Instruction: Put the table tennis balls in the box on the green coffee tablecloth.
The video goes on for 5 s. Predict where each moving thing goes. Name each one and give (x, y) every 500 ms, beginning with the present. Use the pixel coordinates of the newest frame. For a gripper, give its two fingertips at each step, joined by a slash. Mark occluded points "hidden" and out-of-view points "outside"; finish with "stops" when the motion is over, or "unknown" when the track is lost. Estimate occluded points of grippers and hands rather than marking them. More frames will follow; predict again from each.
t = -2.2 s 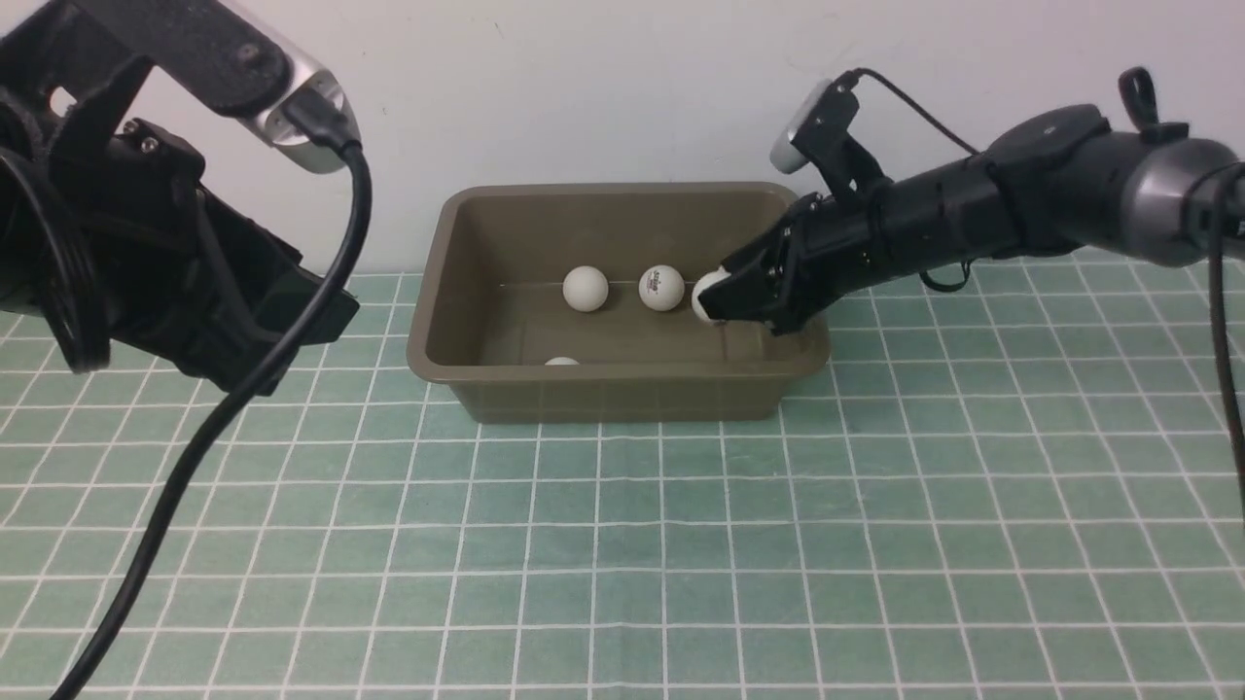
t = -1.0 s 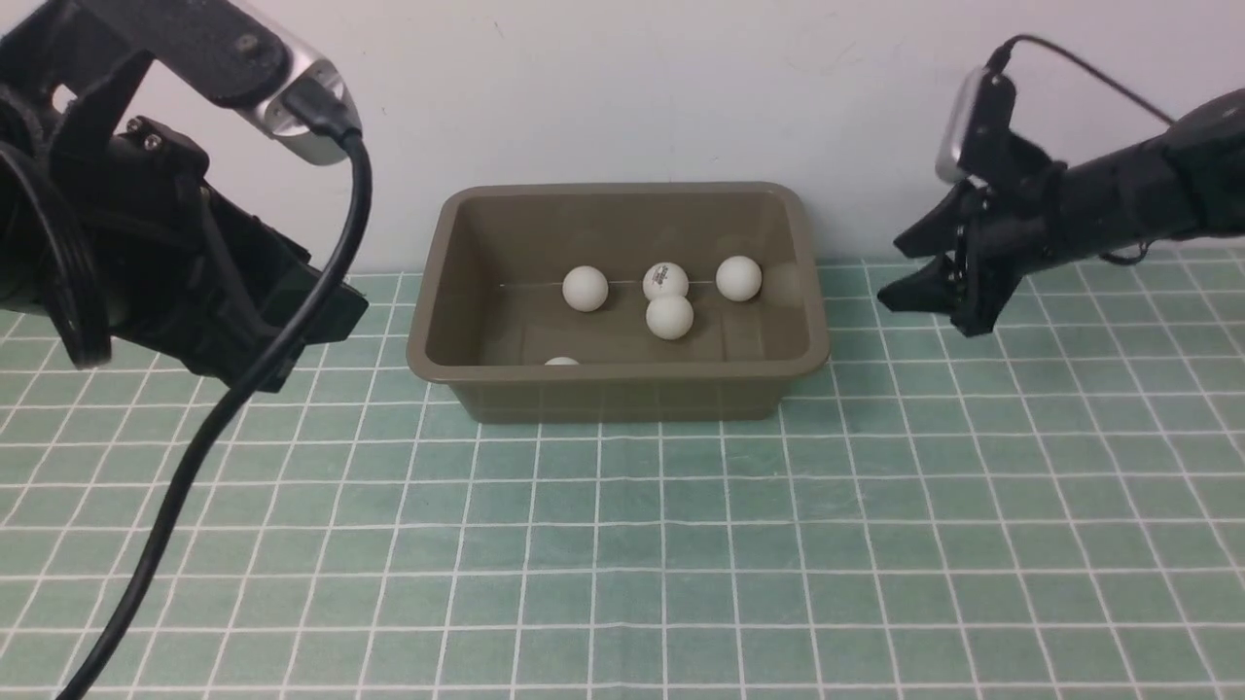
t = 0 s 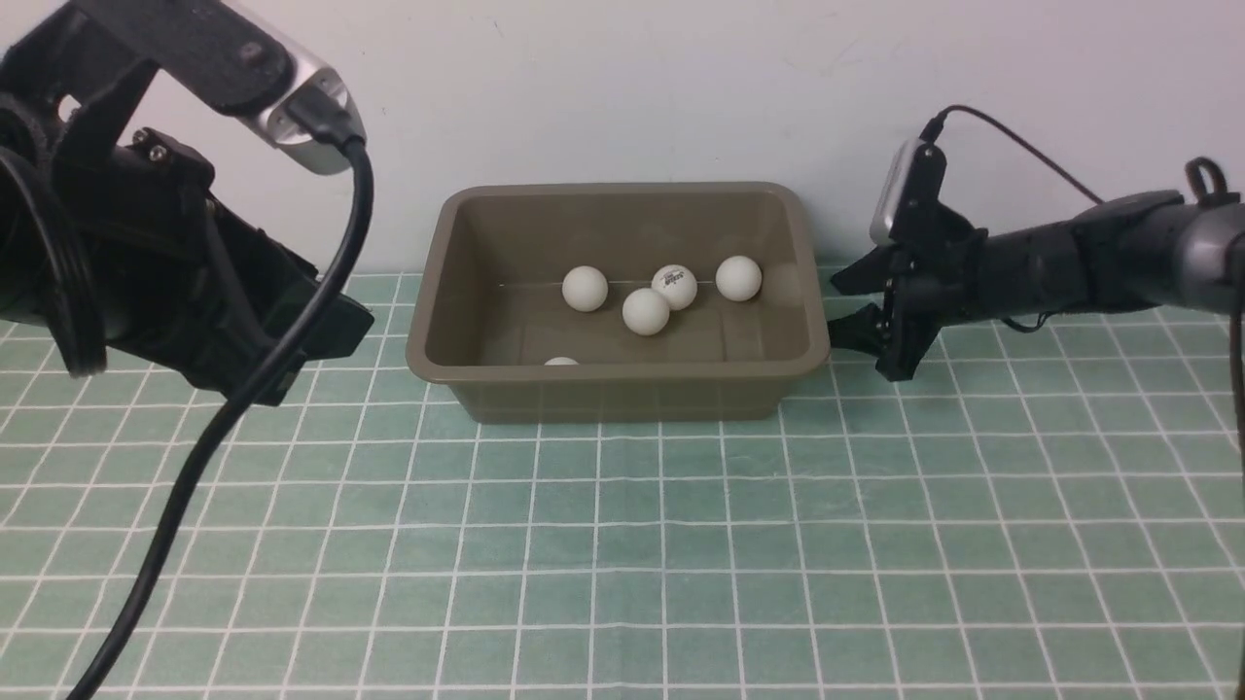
white table tennis ball: hidden hidden hidden (889, 177) (831, 229) (772, 280) (737, 313) (735, 319) stops
robot's left gripper: (302, 292)/(344, 329) (301, 299)/(344, 336) (301, 300)/(343, 338) (301, 300)/(343, 338) (309, 300)/(351, 337) (321, 299)/(363, 334) (321, 297)/(364, 332) (328, 285)/(372, 319) (355, 278)/(397, 313) stops
robot's right gripper: (800, 336)/(813, 294) (786, 337)/(800, 300) (872, 234)/(893, 202) (758, 249)/(765, 213) (702, 262)/(728, 233) (780, 94)/(828, 68) outside outside outside outside outside

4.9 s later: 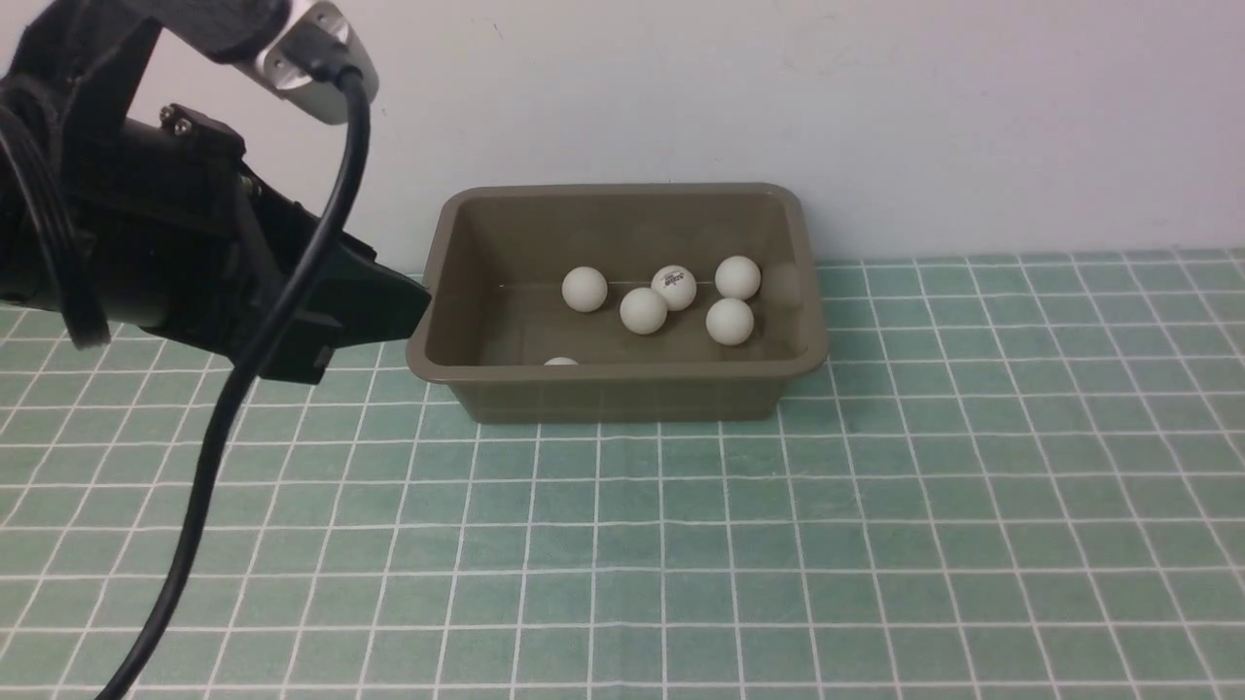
robot's left gripper: (363, 274)/(405, 308) (373, 274)/(414, 308) (382, 270)/(424, 304) (484, 136)/(529, 147) (392, 178)/(437, 212) outside/(32, 347) outside outside outside outside outside

